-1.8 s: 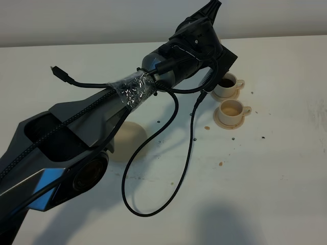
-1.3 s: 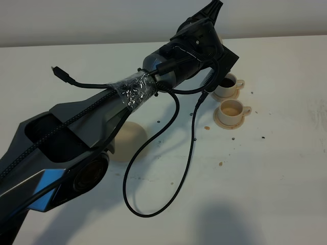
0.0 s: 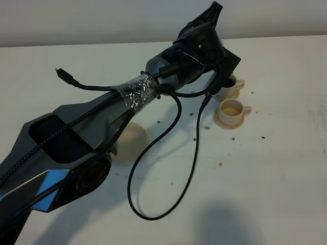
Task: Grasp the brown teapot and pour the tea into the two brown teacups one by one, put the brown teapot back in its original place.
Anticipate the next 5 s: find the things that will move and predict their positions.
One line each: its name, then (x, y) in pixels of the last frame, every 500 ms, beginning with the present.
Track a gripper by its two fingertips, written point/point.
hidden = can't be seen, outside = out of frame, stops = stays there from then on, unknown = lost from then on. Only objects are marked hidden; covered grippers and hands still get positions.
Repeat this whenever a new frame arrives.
brown teapot: hidden hidden (190, 51) (184, 58) (176, 68) (183, 67) (199, 76) (203, 85) (206, 79) (207, 77) (209, 80)
black robot gripper: (200, 54)/(203, 50) (197, 55)/(199, 51) (179, 52)/(179, 47) (168, 59)/(168, 54) (161, 69)/(160, 64) (168, 69)/(167, 64) (182, 77)/(181, 72) (186, 85)/(185, 80) (189, 75)/(190, 70) (191, 70)/(193, 65) (194, 69)/(197, 64)

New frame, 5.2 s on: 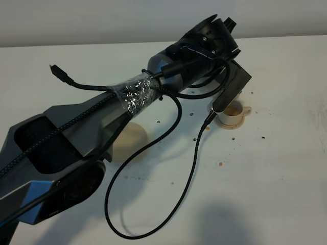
brown teapot: (210, 80) (212, 80) (214, 80) (217, 83) (219, 84) hidden hidden hidden hidden hidden hidden
black robot gripper: (197, 67)/(199, 63) (199, 67)/(202, 63) (202, 66)/(205, 62) (206, 67)/(209, 63) (209, 67)/(213, 64) (212, 68)/(216, 64) (214, 68)/(218, 65) (215, 68)/(219, 65) stops

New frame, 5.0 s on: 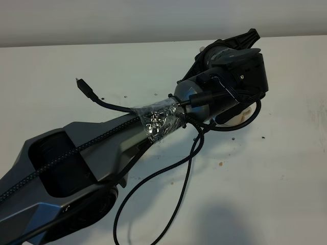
brown teapot: hidden hidden hidden hidden hidden hidden (203, 84) (203, 86) (203, 88) (202, 91) (192, 86)
black robot gripper: (217, 69)/(221, 66) (218, 70)/(222, 67) (218, 71)/(223, 68) (219, 72)/(224, 69) (221, 72)/(225, 69) (215, 70)/(218, 67) (191, 75)/(194, 70) (185, 81)/(186, 76) (183, 86)/(183, 81) (182, 89)/(183, 84) (172, 85)/(172, 79)

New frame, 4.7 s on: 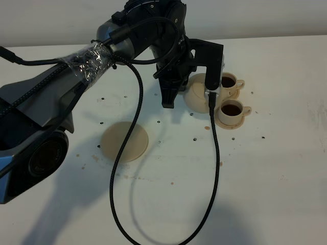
brown teapot: (202, 92) (187, 82) (168, 80) (140, 113) (127, 128) (123, 137) (121, 138) (118, 140) (116, 141) stops
black robot gripper: (182, 90)/(182, 85) (167, 82)/(167, 76) (149, 81)/(148, 75) (120, 116)/(119, 111) (107, 134)/(105, 129) (104, 146)/(102, 141) (103, 149)/(101, 145) (101, 151)/(99, 147) (100, 152)/(97, 148) (102, 155)/(92, 146) (100, 151)/(93, 133)

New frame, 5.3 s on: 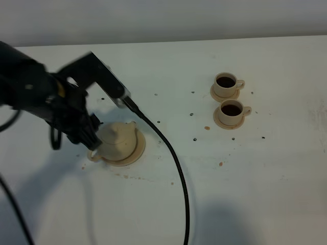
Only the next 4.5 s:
black robot gripper: (96, 146)/(96, 122) (42, 137)/(48, 106) outside outside outside outside outside outside outside outside

